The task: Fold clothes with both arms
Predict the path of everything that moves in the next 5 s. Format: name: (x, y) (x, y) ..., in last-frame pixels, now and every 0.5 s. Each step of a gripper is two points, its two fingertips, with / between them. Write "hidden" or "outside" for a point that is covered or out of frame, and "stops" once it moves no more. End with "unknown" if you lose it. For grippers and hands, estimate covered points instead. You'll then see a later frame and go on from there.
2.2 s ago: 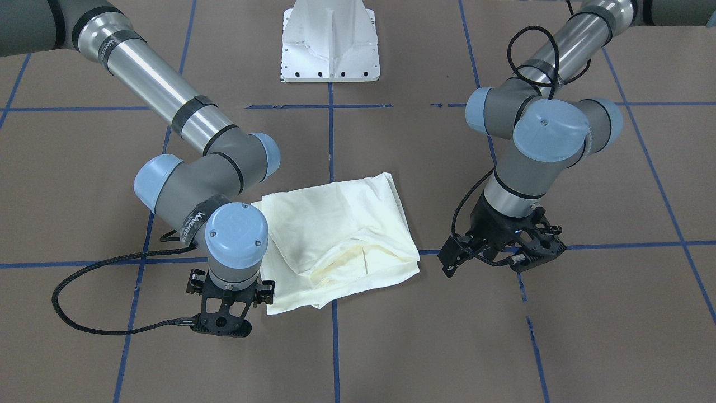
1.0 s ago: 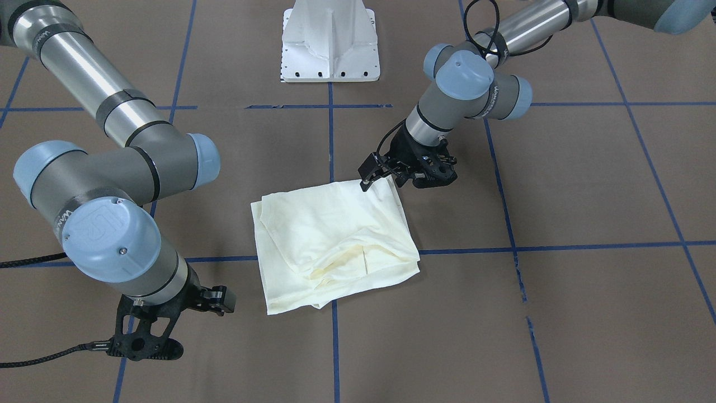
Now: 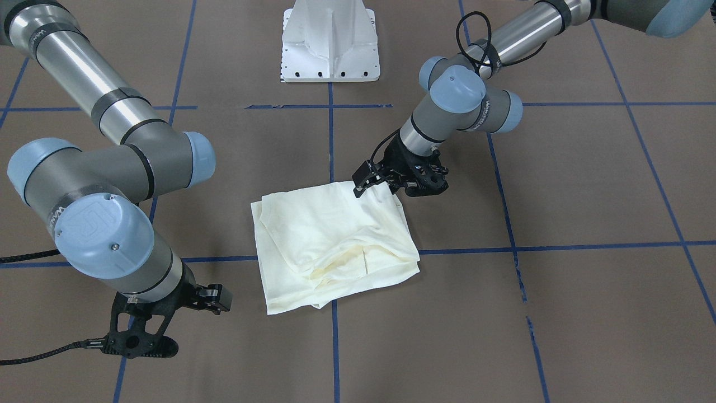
folded cream shirt: (333, 241) (333, 241) (333, 241) (333, 241) (333, 241) (334, 238) (335, 234) (336, 230) stops
robot's left gripper: (388, 193)/(356, 195) (388, 198)/(356, 201) (394, 207)/(362, 210) (385, 211)/(352, 214) (382, 209)/(350, 212) (384, 190)/(352, 191) (374, 165)/(342, 163) (369, 152)/(338, 150) (398, 135)/(368, 130) (475, 170)/(442, 163) (616, 210)/(572, 202)
robot's right gripper: (218, 309)/(167, 306) (218, 309)/(166, 306) (218, 309)/(167, 305) (217, 308)/(166, 305) (217, 309)/(166, 305) (217, 308)/(166, 305) (217, 308)/(166, 305) (217, 309)/(166, 305) (211, 303)/(160, 301) (175, 280)/(124, 278) (79, 251)/(26, 254)

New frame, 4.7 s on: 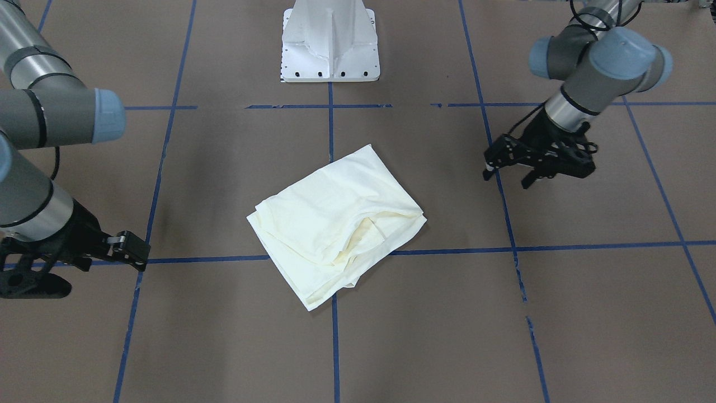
robot's left gripper: (524, 188)/(488, 179) (688, 221)/(637, 212) outside outside outside outside outside stops
robot's right gripper: (147, 268)/(96, 268) (22, 239)/outside outside outside outside outside outside outside stops

